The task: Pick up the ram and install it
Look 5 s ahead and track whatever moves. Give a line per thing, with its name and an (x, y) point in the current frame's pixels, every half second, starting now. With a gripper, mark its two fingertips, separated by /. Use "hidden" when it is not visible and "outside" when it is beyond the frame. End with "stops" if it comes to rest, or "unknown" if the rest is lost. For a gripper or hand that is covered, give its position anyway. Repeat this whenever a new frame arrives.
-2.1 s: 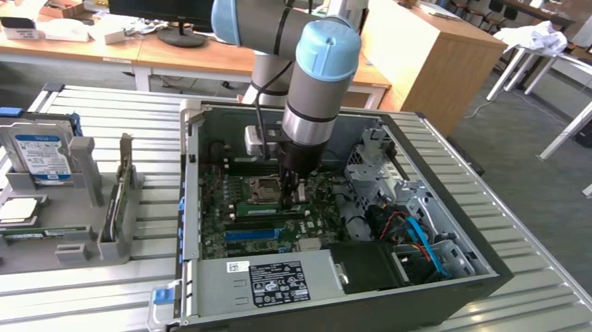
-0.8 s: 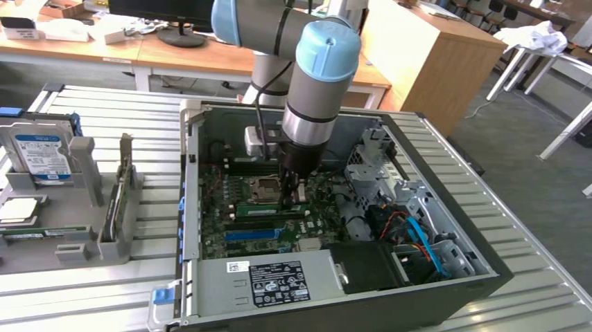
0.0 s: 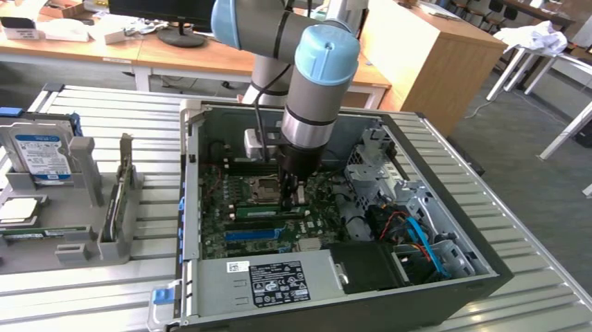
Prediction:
gripper: (283, 210)/(284, 211) (283, 210)/(284, 211) (283, 207)/(284, 214) (283, 207)/(284, 213) (283, 205)/(285, 211) (285, 199)/(287, 205) (287, 192)/(289, 198) (289, 185)/(291, 191) (291, 178)/(293, 185) (292, 173)/(295, 179) (294, 168)/(296, 174)

